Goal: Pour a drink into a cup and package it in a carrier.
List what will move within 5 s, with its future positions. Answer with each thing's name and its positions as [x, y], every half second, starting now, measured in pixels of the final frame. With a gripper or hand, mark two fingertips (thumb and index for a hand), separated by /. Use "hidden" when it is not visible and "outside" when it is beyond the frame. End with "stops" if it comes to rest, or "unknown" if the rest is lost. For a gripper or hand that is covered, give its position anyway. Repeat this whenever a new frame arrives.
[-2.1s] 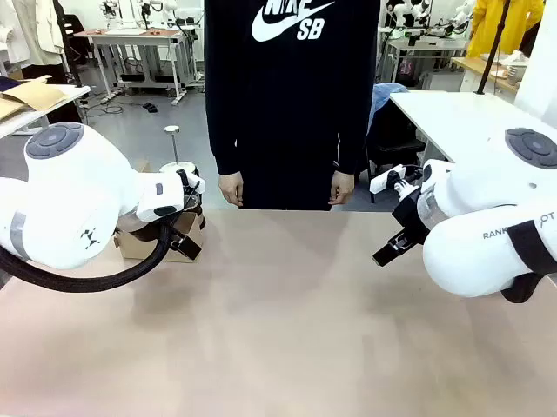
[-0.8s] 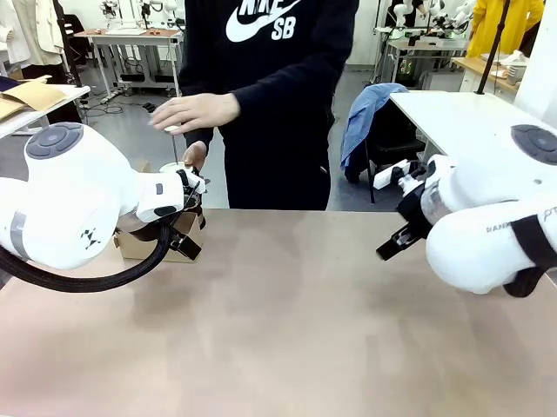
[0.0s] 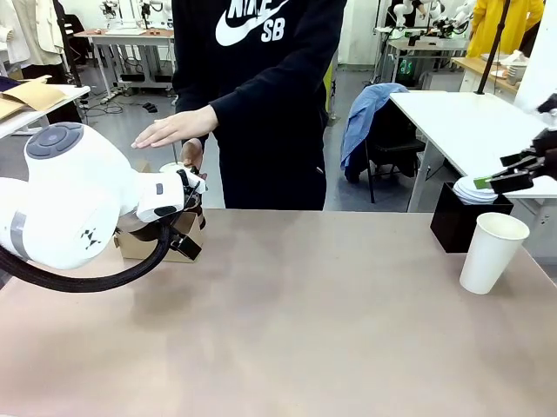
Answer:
glass French press: [184, 197] [184, 197] [184, 197] [184, 197] [184, 197] [184, 197] [184, 197] [184, 197] [188, 181] [195, 154] [205, 126]
right gripper: [474, 183]/[490, 169] [468, 184]/[483, 171] [466, 153]/[480, 136] [512, 124]/[518, 109] outside outside outside outside outside outside [499, 261]/[505, 239]
hand on the left: [186, 162]/[188, 171] [185, 162]/[188, 171] [185, 162]/[188, 171] [185, 162]/[188, 171] [185, 162]/[188, 171] [185, 162]/[188, 171] [185, 162]/[188, 171] [185, 162]/[188, 171] [189, 148]/[191, 157] [196, 123]/[196, 135] [205, 97]/[204, 110]
hand on the right: [152, 144]/[132, 146] [155, 152]/[135, 155] [158, 156]/[139, 158] [162, 161]/[143, 160] [166, 165]/[146, 164] [170, 167]/[149, 168] [171, 168]/[150, 169] [172, 168]/[151, 171] [177, 154]/[156, 153] [185, 129]/[165, 123] [196, 101]/[176, 92]

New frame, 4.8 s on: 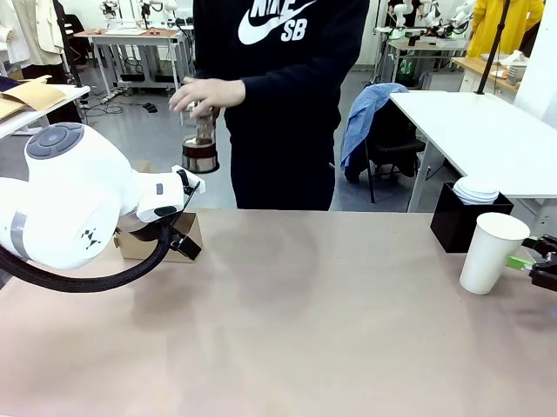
glass French press: [199, 137] [214, 109] [207, 105] [202, 116] [209, 116] [224, 111] [244, 110] [254, 108] [264, 108] [280, 112] [307, 123]
white paper cup: [492, 252] [487, 248] [482, 245] [478, 242] [476, 241] [473, 232] [419, 194] [376, 184] [366, 189] [361, 193] [362, 195]
right gripper: [507, 261]/[510, 238] [489, 261]/[497, 240] [470, 259]/[487, 240] [458, 255]/[479, 238] [455, 253]/[476, 238] [450, 245]/[472, 230] [396, 208]/[419, 193] [356, 195]/[379, 184] [347, 198]/[370, 188] [342, 201]/[365, 191] [343, 202]/[366, 193]
hand on the left: [200, 108]/[199, 121] [213, 80]/[212, 93] [205, 75]/[202, 87] [198, 84]/[194, 96] [203, 83]/[199, 96] [217, 80]/[213, 94] [233, 80]/[233, 95] [243, 78]/[242, 93] [253, 77]/[251, 92] [268, 80]/[266, 96] [296, 91]/[292, 108]
hand on the right: [190, 114]/[170, 105] [207, 82]/[187, 73] [204, 75]/[179, 66] [204, 83]/[171, 73] [209, 79]/[179, 76] [222, 71]/[197, 73] [250, 71]/[225, 68] [265, 68]/[241, 64] [262, 57]/[255, 63] [270, 55]/[275, 65] [297, 66]/[312, 79]

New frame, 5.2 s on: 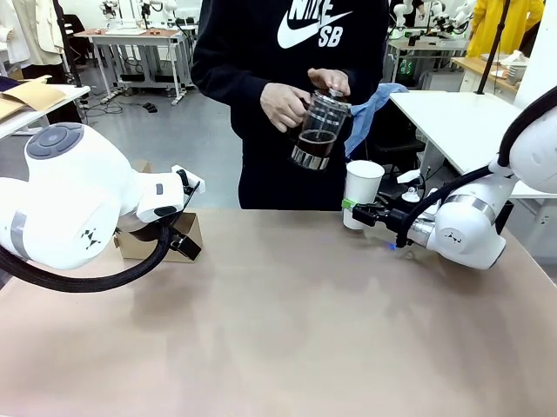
glass French press: [320, 129] [331, 148] [332, 152] [333, 150] [336, 149] [336, 150] [335, 153] [319, 149] [237, 162] [182, 190] [173, 196]
hand on the left: [310, 98]/[305, 114] [332, 117]/[326, 128] [341, 123]/[335, 131] [347, 121]/[342, 130] [355, 118]/[351, 129] [360, 119]/[355, 131] [347, 123]/[343, 133] [309, 120]/[306, 136] [230, 129]/[227, 143] [185, 155]/[189, 166] [174, 161]/[183, 172]
hand on the right: [311, 72]/[330, 87] [331, 93]/[354, 117] [338, 100]/[362, 129] [343, 102]/[367, 135] [348, 104]/[372, 140] [352, 106]/[374, 143] [345, 102]/[369, 136] [304, 97]/[323, 117] [237, 107]/[224, 128] [186, 132]/[167, 156] [212, 140]/[210, 159]

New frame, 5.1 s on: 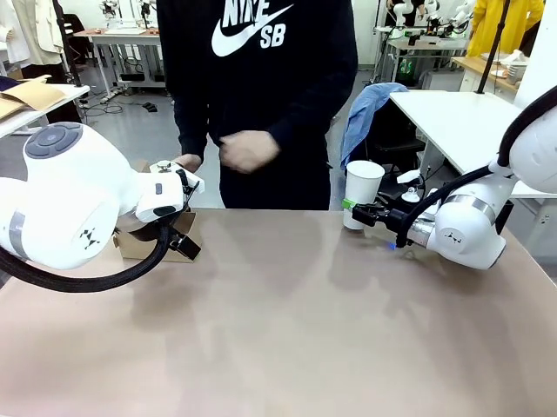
white plastic lid: hidden hidden hidden hidden [491, 156] [392, 162] [364, 168] [366, 171] stops
hand on the left: [173, 161]/[183, 172] [220, 207]/[216, 214] [245, 207]/[238, 214] [270, 207]/[261, 214] [289, 203]/[281, 212] [325, 191]/[327, 204] [338, 198]/[341, 211] [340, 202]/[343, 214] [340, 200]/[343, 213] [305, 201]/[306, 212] [247, 204]/[244, 212]
hand on the right: [221, 140]/[223, 159] [339, 175]/[335, 184] [390, 168]/[382, 181] [441, 161]/[428, 178] [475, 151]/[483, 156] [374, 156]/[391, 163] [342, 159]/[362, 173] [349, 161]/[361, 180] [354, 163]/[361, 184] [349, 173]/[354, 190] [343, 188]/[344, 199]

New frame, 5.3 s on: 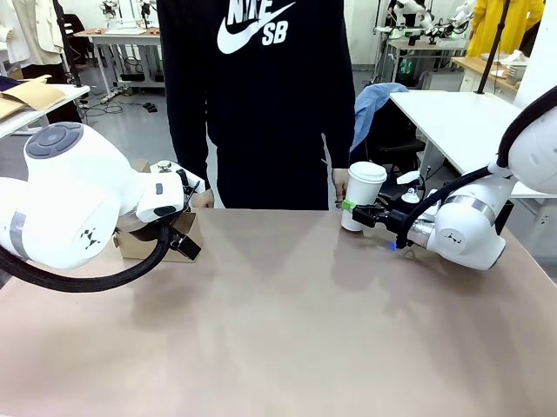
glass French press: [173, 196] [173, 196] [173, 196] [181, 193] [219, 178] [280, 152] [356, 119] hidden hidden hidden hidden
white paper cup: [361, 197] [360, 185] [359, 173] [369, 153] [426, 101] [448, 79] stops
white plastic lid: [367, 172] [365, 158] [364, 145] [374, 120] [436, 50] [462, 22] stops
left gripper: [197, 255]/[157, 247] [197, 255]/[157, 247] [197, 255]/[157, 247] [197, 255]/[157, 247] [197, 255]/[157, 247] [197, 255]/[157, 247] [197, 255]/[157, 247] [193, 247]/[152, 240] [186, 234]/[145, 229] [148, 187]/[107, 181] [157, 169]/[114, 165]
right gripper: [342, 204]/[366, 194] [340, 193]/[365, 183] [339, 181]/[364, 171] [348, 163]/[374, 152] [397, 116]/[430, 102] [417, 97]/[453, 81] stops
hand on the left: [211, 206]/[206, 212] [202, 192]/[194, 195] [192, 177]/[181, 178] [189, 162]/[178, 163] [216, 145]/[209, 156] [269, 122]/[266, 137] [341, 96]/[342, 110] outside outside outside outside
hand on the right: [339, 196]/[338, 204] [340, 197]/[338, 205] [341, 198]/[338, 206] [341, 196]/[337, 204] [338, 183]/[333, 190] [334, 168]/[330, 175] [330, 152]/[327, 159] outside outside outside outside

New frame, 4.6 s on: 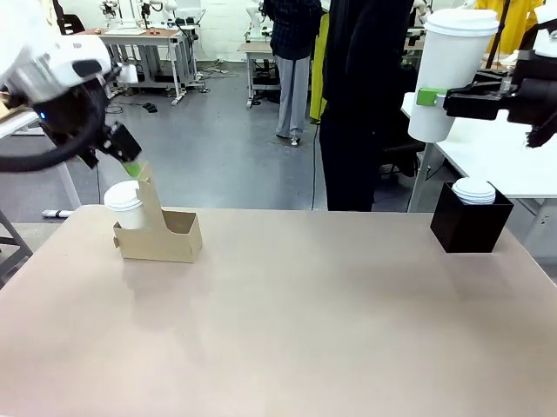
cardboard cup carrier: [157, 224] [157, 224] [157, 224] [157, 224] [157, 224] [157, 224] [163, 224] [189, 222] [214, 221] [237, 233] [256, 265]
white lidded cup: [131, 215] [131, 215] [131, 215] [131, 215] [131, 215] [132, 214] [138, 213] [162, 210] [185, 207] [208, 217] [231, 248]
left gripper: [137, 174]/[95, 167] [162, 167]/[119, 165] [168, 170]/[125, 168] [169, 174]/[126, 173] [167, 182]/[130, 181] [159, 185]/[140, 184] [158, 183]/[152, 183] [181, 175]/[175, 175] [204, 168]/[199, 168] [228, 178]/[223, 178] [253, 214]/[247, 214]
hand on the left: outside outside outside outside outside [444, 131]/[441, 139] [390, 156]/[394, 163] [390, 152]/[395, 158] [391, 148]/[395, 154] [393, 147]/[398, 152] [398, 148]/[404, 153]

